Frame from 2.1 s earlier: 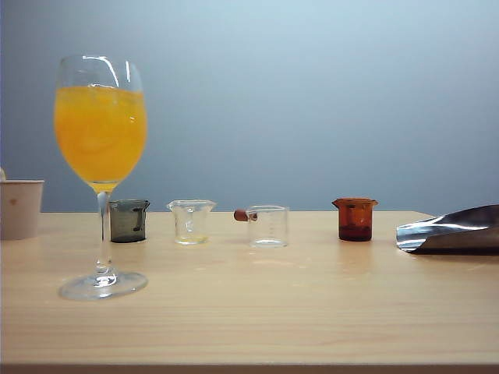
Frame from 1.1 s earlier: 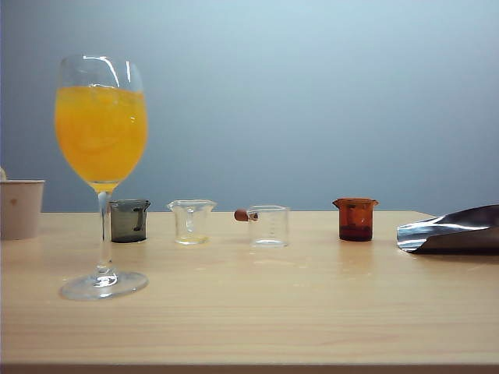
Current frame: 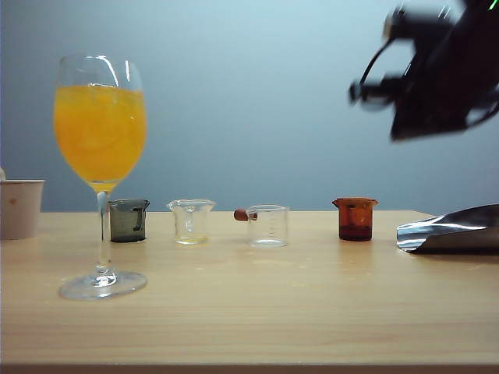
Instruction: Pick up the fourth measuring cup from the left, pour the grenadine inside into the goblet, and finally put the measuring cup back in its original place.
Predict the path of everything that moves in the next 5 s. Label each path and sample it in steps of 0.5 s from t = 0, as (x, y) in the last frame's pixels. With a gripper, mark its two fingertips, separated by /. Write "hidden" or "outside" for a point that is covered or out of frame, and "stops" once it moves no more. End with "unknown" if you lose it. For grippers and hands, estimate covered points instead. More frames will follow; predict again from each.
amber glass measuring cup: (356, 219) (356, 219) (356, 219) (356, 219) (357, 218) (359, 214) (342, 152) (278, 73) (204, 42) (186, 32) (163, 30)
robot's right gripper: (392, 140)/(395, 140) (333, 208)/(396, 211) (336, 209)/(389, 211) (327, 220)/(378, 220) (339, 224)/(381, 225) (342, 223)/(369, 223) (325, 161)/(351, 163) (259, 78)/(285, 87) (184, 52)/(215, 60) (164, 42)/(195, 46) (150, 41)/(181, 39)

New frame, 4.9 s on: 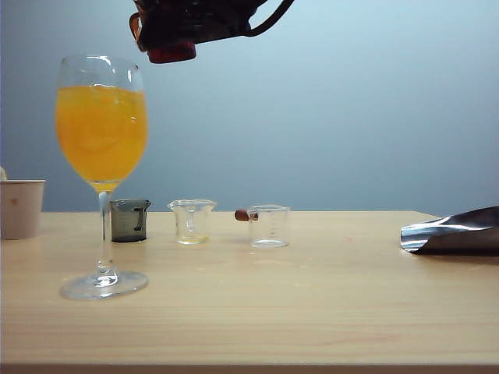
amber glass measuring cup: (165, 28) (156, 37) (138, 39) (131, 34) (130, 28) (126, 21) (123, 21) (121, 17) (119, 13) (116, 11) (111, 9)
robot's right gripper: (150, 41)/(181, 39) (143, 55)/(170, 45) (128, 59)/(152, 42) (126, 56)/(146, 33) (129, 50)/(145, 22) (130, 44)/(142, 12) (126, 44)/(136, 10) (125, 43)/(132, 7) (126, 40)/(131, 2) (121, 35)/outside (119, 34)/outside

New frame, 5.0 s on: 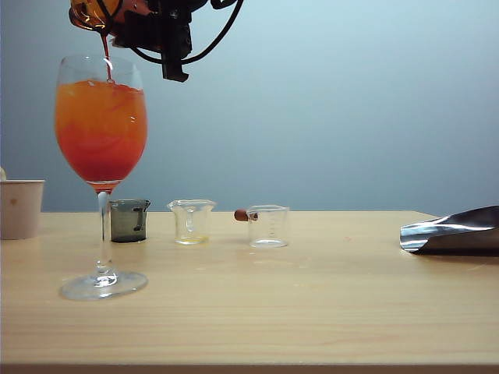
amber glass measuring cup: (111, 9) (111, 8) (110, 4) (109, 0) (109, 0) (109, 0) (109, 0) (109, 0) (120, 0) (128, 0) (200, 19)
robot's right gripper: (119, 34)/outside (120, 33)/outside (116, 17)/outside (116, 3)/outside outside outside outside outside outside (118, 7)/outside (145, 3)/(177, 7)

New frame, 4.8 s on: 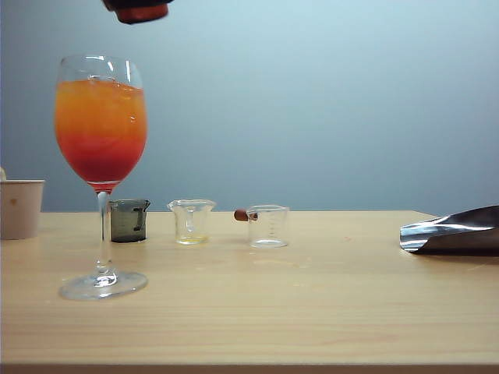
amber glass measuring cup: (140, 0) (264, 39) (339, 104) (350, 165) (333, 200) (330, 212) (328, 221) (332, 220) (339, 220) (343, 224) (343, 224)
robot's right gripper: outside (219, 34)/(248, 43) (344, 111)/(374, 113) (335, 185)/(363, 185) (320, 208)/(347, 208) (323, 229)/(350, 228) (309, 228)/(359, 230) (312, 221)/(362, 224) (311, 216)/(361, 218) (323, 203)/(375, 207) (414, 98)/(414, 98)

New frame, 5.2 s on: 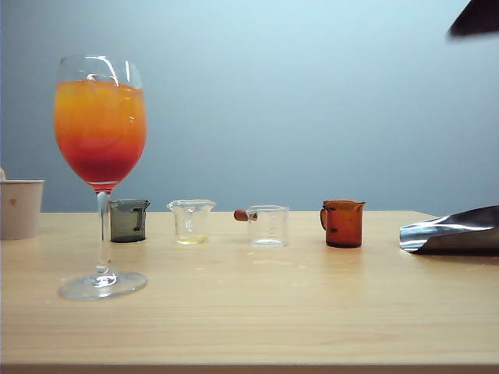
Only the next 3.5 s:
robot's right gripper: (453, 41)/(455, 41) outside outside outside outside outside outside outside

